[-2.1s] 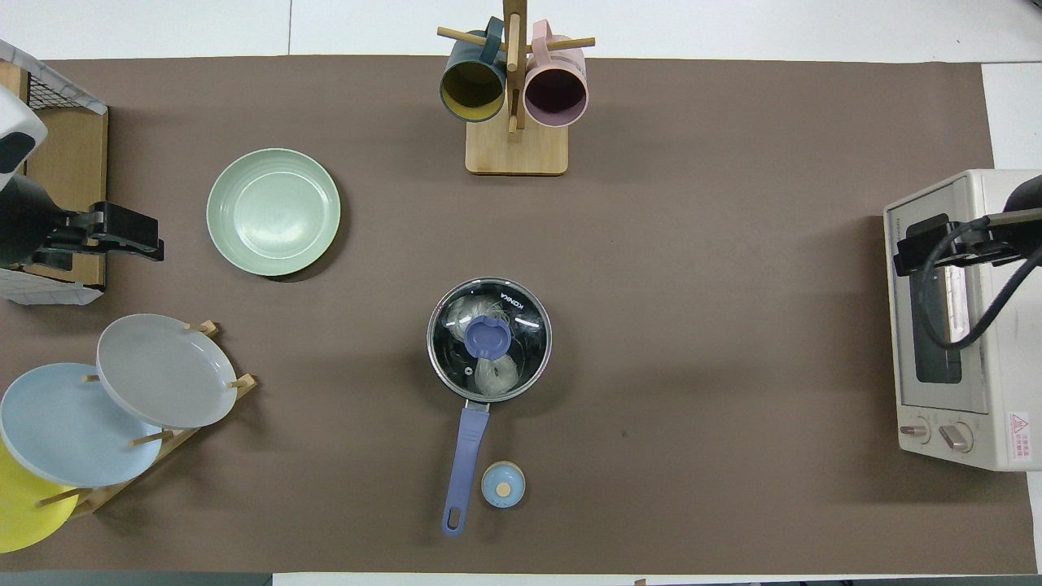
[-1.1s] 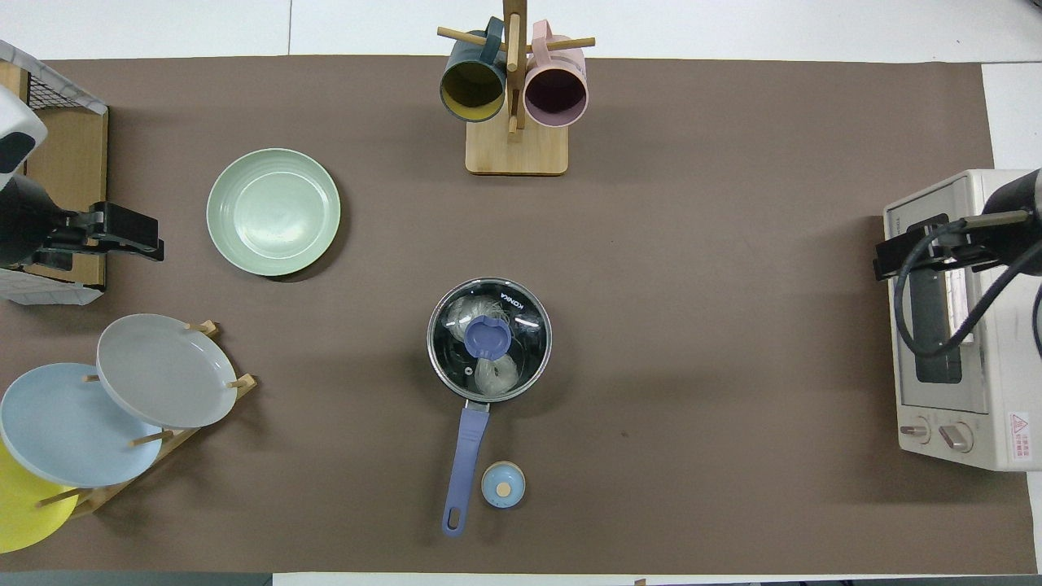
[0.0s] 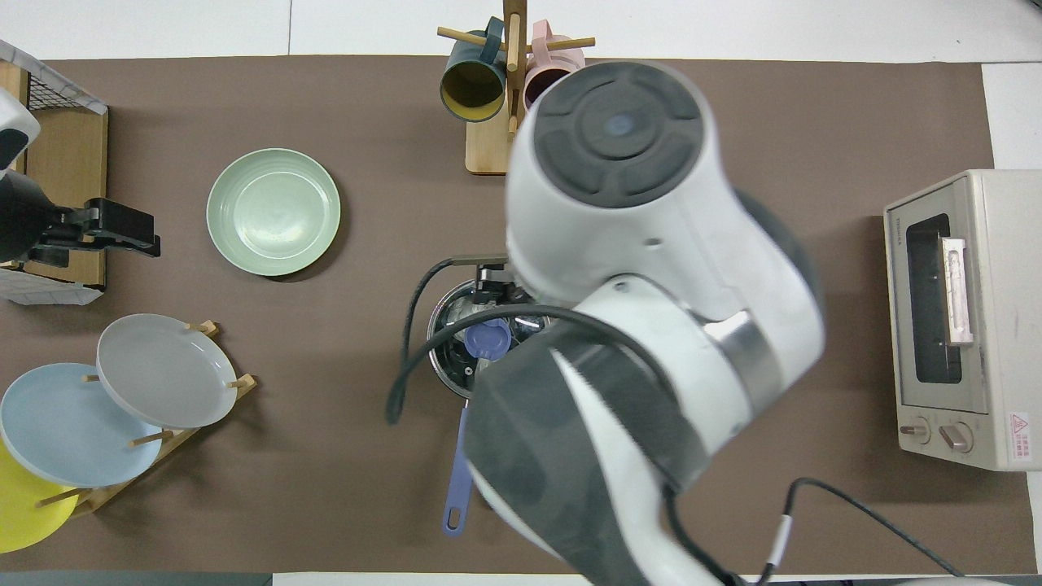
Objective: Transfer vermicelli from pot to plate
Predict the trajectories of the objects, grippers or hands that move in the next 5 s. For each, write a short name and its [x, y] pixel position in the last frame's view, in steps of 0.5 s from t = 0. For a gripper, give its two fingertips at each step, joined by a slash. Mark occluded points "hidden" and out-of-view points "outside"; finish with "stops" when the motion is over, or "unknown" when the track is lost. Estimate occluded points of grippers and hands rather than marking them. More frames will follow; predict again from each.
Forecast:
glass lid with blue knob: [488, 339] [488, 339] hidden hidden hidden hidden hidden hidden hidden hidden [604, 260]
robot's left gripper: [148, 244]/[61, 254] [148, 242]/[61, 252] [147, 241]/[60, 252] [147, 240]/[60, 250] [147, 240]/[60, 250] [147, 239]/[60, 250] [146, 238]/[59, 249] [146, 237]/[59, 248] [145, 234]/[58, 245] [148, 231]/[61, 242] [276, 241]/[194, 252]
robot's right gripper: [594, 302]/[509, 301] [541, 301]/[466, 300] [524, 325]/[456, 322] [519, 332]/[454, 328] [518, 334]/[455, 332] [510, 338]/[454, 336] [508, 339]/[461, 337] [507, 339]/[463, 338] [509, 334]/[463, 334] [535, 310]/[486, 315] [642, 247]/[594, 256]

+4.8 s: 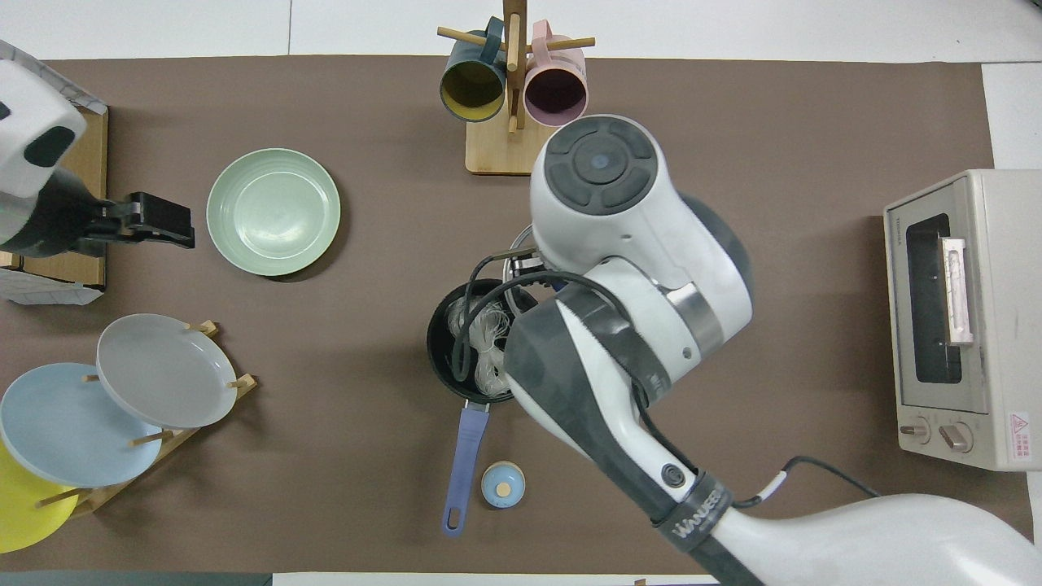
glass lid with blue knob: [565, 270] [664, 246] [722, 245] [740, 258] [736, 272] stops
white vermicelli bundle: [487, 345] [487, 345] [487, 345] [487, 345] [487, 345] [485, 339] [448, 314] [271, 214] [233, 184] [254, 195] [272, 205]
robot's left gripper: [181, 235]/[95, 243] [451, 292]/[381, 302] [505, 329]/[443, 335] [521, 341]/[463, 343] [509, 343]/[475, 343] [493, 332]/[477, 332] [452, 301]/[434, 302] [265, 206]/[246, 208] [233, 179]/[217, 180] [258, 181]/[243, 182] [275, 193]/[250, 193]
robot's right gripper: [593, 273]/[545, 280] [710, 227]/[663, 238] [758, 232]/[717, 245] [766, 249]/[727, 263] [762, 263]/[724, 276] [774, 251]/[719, 271] [830, 232]/[763, 253] [890, 246]/[806, 264] [899, 251]/[815, 266] [909, 248]/[822, 260] [923, 267]/[835, 274]

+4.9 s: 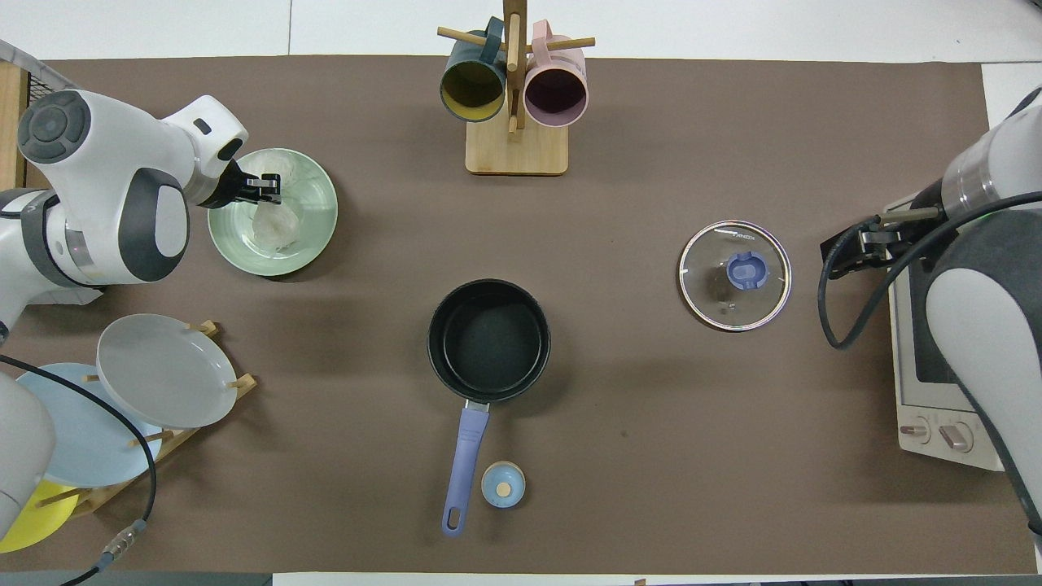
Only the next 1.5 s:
robot's left gripper: [273, 193]/[254, 194] [252, 181]/[190, 184] [158, 215]/[74, 226] [159, 266]/[74, 276]
robot's right gripper: [921, 263]/[833, 270] [970, 269]/[882, 274] [1003, 275]/[913, 278] [1001, 277]/[911, 281]

